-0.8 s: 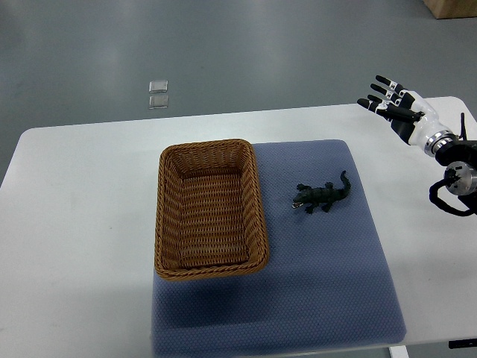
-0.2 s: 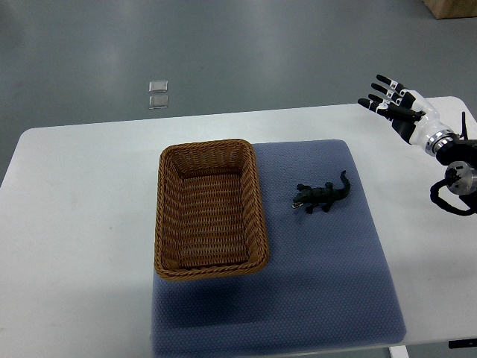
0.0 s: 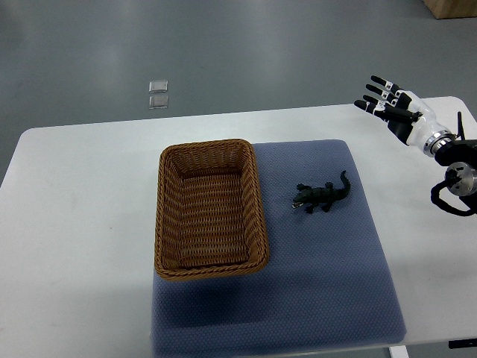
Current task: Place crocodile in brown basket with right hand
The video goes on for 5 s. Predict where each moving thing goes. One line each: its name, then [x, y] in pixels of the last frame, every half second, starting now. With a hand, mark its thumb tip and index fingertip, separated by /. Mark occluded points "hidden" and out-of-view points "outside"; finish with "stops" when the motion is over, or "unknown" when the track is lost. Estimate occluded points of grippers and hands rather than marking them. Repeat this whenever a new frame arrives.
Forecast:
white and black robot hand: [375, 113]/[356, 103] [370, 119]/[350, 111] [353, 142]/[326, 121] [336, 166]/[303, 130] [324, 188]/[284, 145] [334, 205]/[286, 177] [338, 207]/[290, 182] [341, 209]/[292, 187] [336, 215]/[289, 193] [333, 213]/[291, 192] [324, 205]/[289, 188]

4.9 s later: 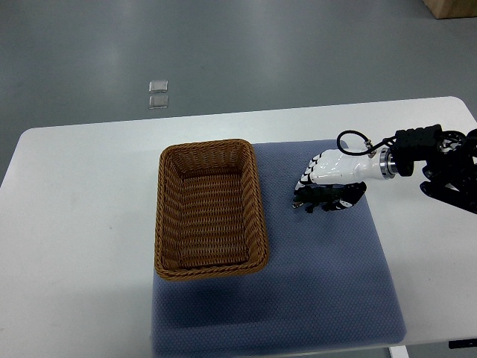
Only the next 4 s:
dark green toy crocodile: [322, 195] [290, 180] [258, 166] [226, 151] [218, 175] [211, 199] [206, 213] stops
white and black robot hand: [329, 207]/[295, 191] [302, 193]/[263, 175] [274, 178]/[231, 160] [246, 163]/[198, 144] [246, 151]/[205, 117] [245, 139]/[213, 90] [266, 127]/[239, 78] [317, 118]/[294, 91] [359, 110]/[338, 101]

